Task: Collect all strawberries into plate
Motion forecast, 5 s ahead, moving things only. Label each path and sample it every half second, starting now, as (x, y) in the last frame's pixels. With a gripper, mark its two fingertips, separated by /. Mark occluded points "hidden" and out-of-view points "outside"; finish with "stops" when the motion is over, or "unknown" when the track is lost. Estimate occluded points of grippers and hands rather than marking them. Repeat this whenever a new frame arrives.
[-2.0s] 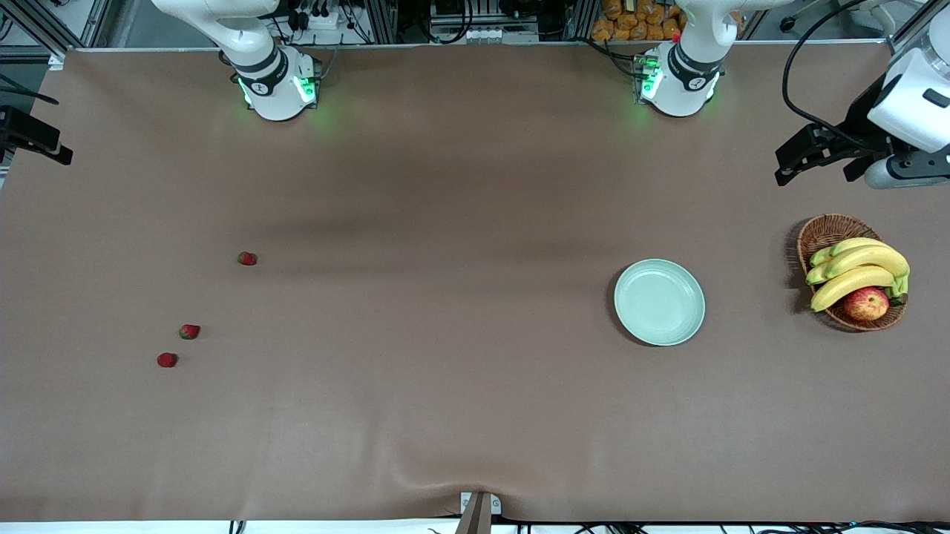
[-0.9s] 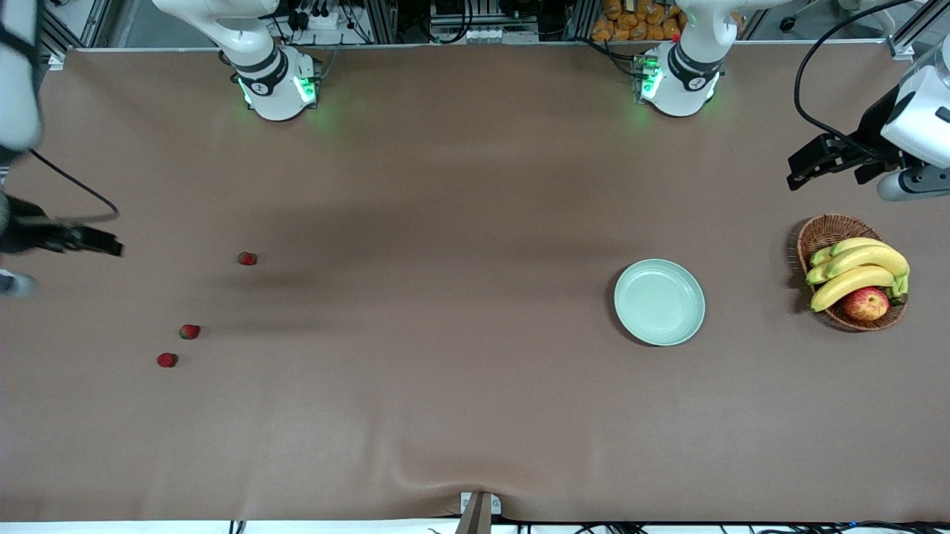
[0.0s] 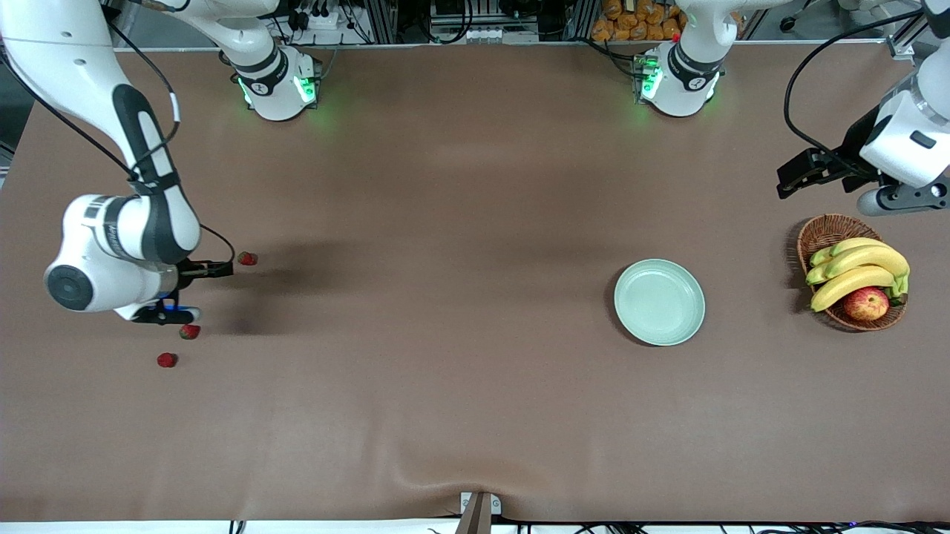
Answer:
red strawberry: (248, 258) (248, 258) (248, 258) (248, 258) hidden hidden hidden hidden (481, 264) (481, 264) hidden
robot's left gripper: (782, 194)/(842, 187) (777, 198)/(836, 192) (773, 200)/(832, 194) (772, 200)/(831, 194) (772, 201)/(831, 195) (772, 204)/(831, 198) (705, 234)/(758, 228) (635, 255)/(680, 243) (546, 260)/(587, 245) (489, 282)/(521, 261) (470, 282)/(494, 262)
robot's right gripper: (191, 264)/(229, 265) (216, 265)/(253, 264) (227, 260)/(256, 259) (237, 257)/(250, 256) (261, 285)/(274, 285) (395, 266)/(407, 266) (470, 256)/(481, 256) (453, 273)/(478, 274) (340, 309)/(371, 316) (204, 320)/(241, 322) (168, 323)/(204, 326)

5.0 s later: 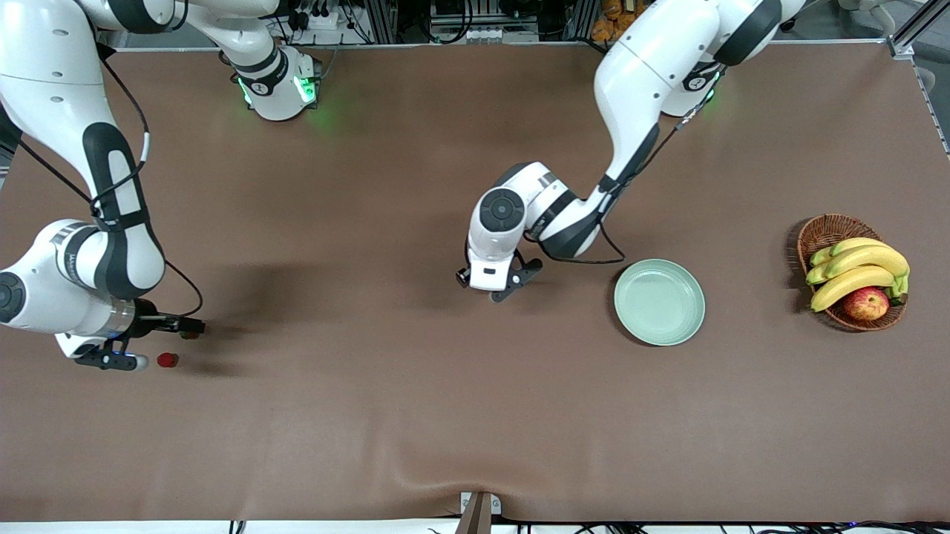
red strawberry: (190, 331) (190, 331) (190, 331) (190, 331) hidden hidden (457, 283) (457, 283) (457, 283) hidden hidden
robot's left gripper: (470, 281)/(494, 262) (470, 276)/(486, 264) (473, 274)/(482, 266) (545, 295)/(555, 286) (668, 297)/(679, 288) (669, 296)/(684, 286) (665, 305)/(703, 282) (577, 281)/(614, 257) (500, 279)/(537, 261) (455, 289)/(494, 285) (446, 288)/(479, 290)
robot's right gripper: (166, 323)/(202, 327) (164, 326)/(199, 331) (174, 326)/(201, 330) (184, 328)/(196, 329) (227, 357)/(239, 359) (395, 310)/(407, 312) (443, 281)/(455, 282) (425, 291)/(451, 296) (260, 325)/(296, 332) (165, 356)/(205, 346) (146, 368)/(186, 351)

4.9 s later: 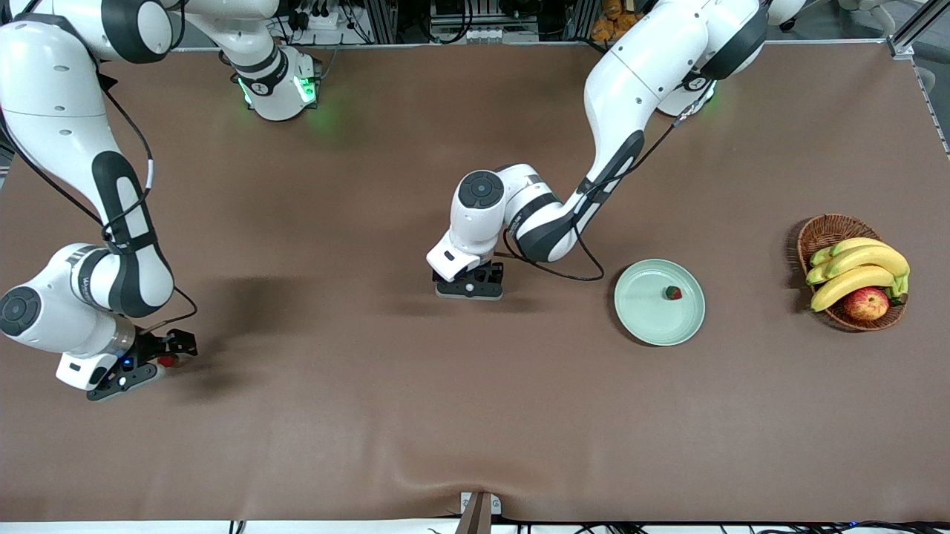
red strawberry: hidden hidden hidden hidden hidden (646, 289) hidden (626, 288) stops
red strawberry: (166, 359) (166, 359) (169, 359) (175, 375) (261, 359) (382, 329) (419, 324) stops
robot's left gripper: (446, 287)/(481, 289) (445, 286)/(474, 289) (452, 290)/(465, 292) (523, 307)/(537, 304) (633, 289)/(647, 284) (661, 294)/(683, 285) (641, 298)/(681, 282) (548, 295)/(585, 274) (465, 320)/(502, 307) (414, 314)/(453, 326) (399, 313)/(428, 334)
robot's right gripper: (153, 368)/(193, 352) (142, 362)/(181, 346) (160, 360)/(179, 350) (158, 374)/(171, 367) (289, 376)/(301, 369) (402, 330)/(414, 326) (414, 319)/(430, 314) (347, 321)/(382, 314) (221, 307)/(259, 303) (85, 260)/(142, 257) (48, 243)/(106, 243)

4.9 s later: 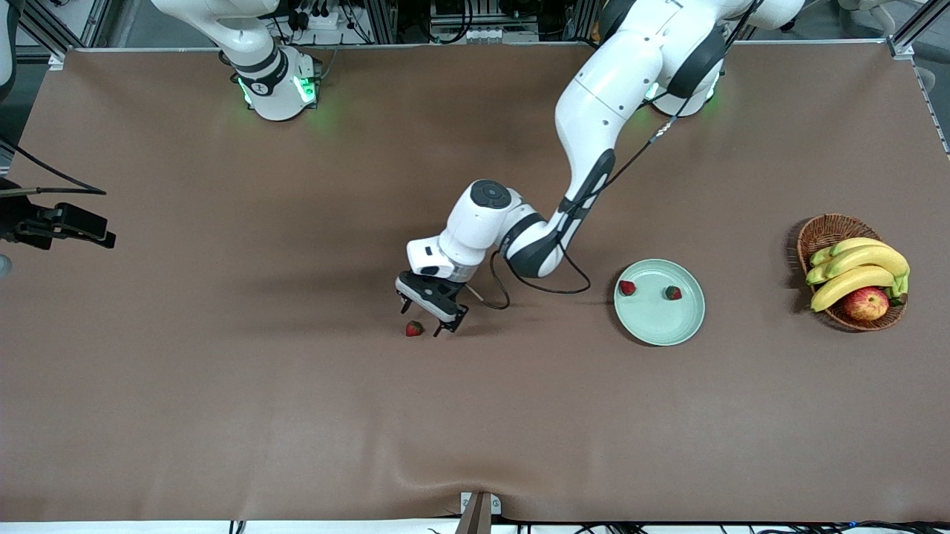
red strawberry: (414, 329) (414, 329) (414, 329) (414, 329) (408, 334) (401, 340) (501, 338) (563, 337) hidden hidden (643, 280)
robot's left gripper: (403, 313)/(434, 335) (401, 319)/(423, 338) (403, 323)/(422, 339) (404, 325)/(420, 338) (407, 328)/(417, 336) (395, 337)/(407, 346) (462, 350)/(476, 358) (613, 323)/(629, 325) (662, 299)/(678, 299) (662, 305)/(701, 304) (750, 287)/(806, 278)
robot's right gripper: (53, 243)/(111, 242) (19, 237)/(82, 238) outside/(65, 198) (9, 174)/(73, 176) (4, 169)/(69, 171) (5, 165)/(70, 166) (15, 183)/(79, 185) (56, 187)/(109, 192) (54, 208)/(106, 214) (29, 211)/(86, 219) (49, 201)/(105, 207)

